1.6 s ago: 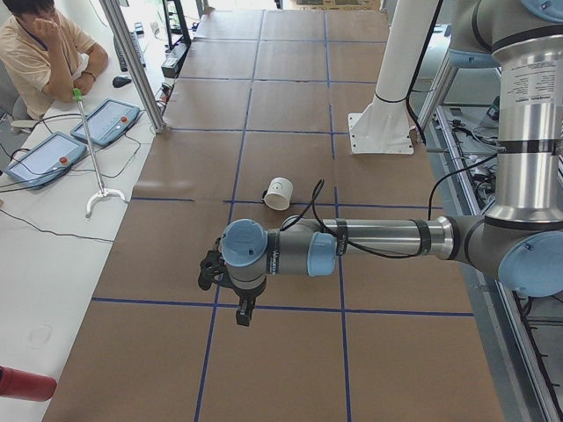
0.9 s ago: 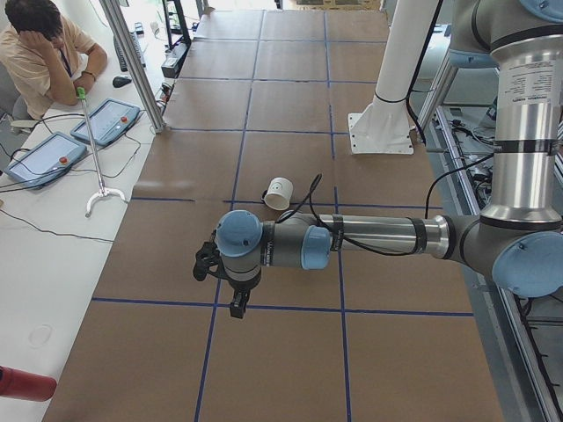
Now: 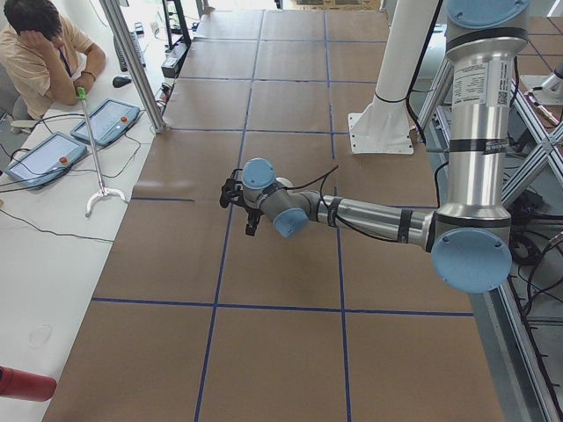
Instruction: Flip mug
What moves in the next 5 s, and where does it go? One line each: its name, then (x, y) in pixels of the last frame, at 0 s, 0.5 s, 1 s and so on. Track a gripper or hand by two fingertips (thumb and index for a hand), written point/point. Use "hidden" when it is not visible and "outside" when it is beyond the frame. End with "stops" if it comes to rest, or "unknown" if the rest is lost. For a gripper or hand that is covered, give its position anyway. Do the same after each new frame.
white mug with black handle: (278, 193) (278, 193) (278, 193) (279, 191) (281, 188) (276, 165) (269, 140) (262, 121) (270, 119) (280, 122) (285, 125)
human hand on the left: (20, 39)/(20, 32) (21, 39)/(22, 31) (22, 39)/(23, 31) (22, 38)/(25, 30) (23, 37)/(26, 29) (25, 37)/(29, 29) stops
robot's left gripper: (252, 231)/(259, 207) (259, 221)/(264, 198) (265, 212)/(270, 189) (270, 201)/(274, 178) (277, 189)/(279, 179) (281, 159)/(281, 155) (268, 129)/(268, 128) (261, 112)/(261, 111) (264, 107)/(264, 106) (278, 121)/(277, 120) (283, 118)/(278, 113)

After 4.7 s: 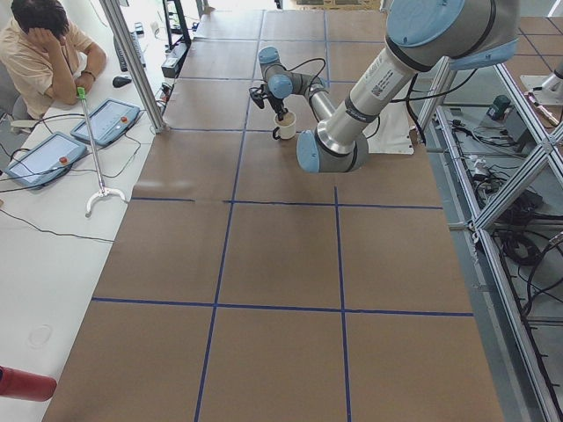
human hand on the left: (26, 36)/(31, 28) (27, 35)/(31, 27) (27, 34)/(32, 26) (27, 32)/(33, 24) (33, 30)/(39, 20) (38, 28)/(46, 15) (38, 28)/(45, 16) stops
robot's left gripper: (281, 121)/(281, 120) (282, 114)/(274, 103) (263, 145)/(261, 128) (231, 229)/(242, 208) (231, 303)/(245, 274) (238, 310)/(248, 280) (245, 311)/(254, 279) stops

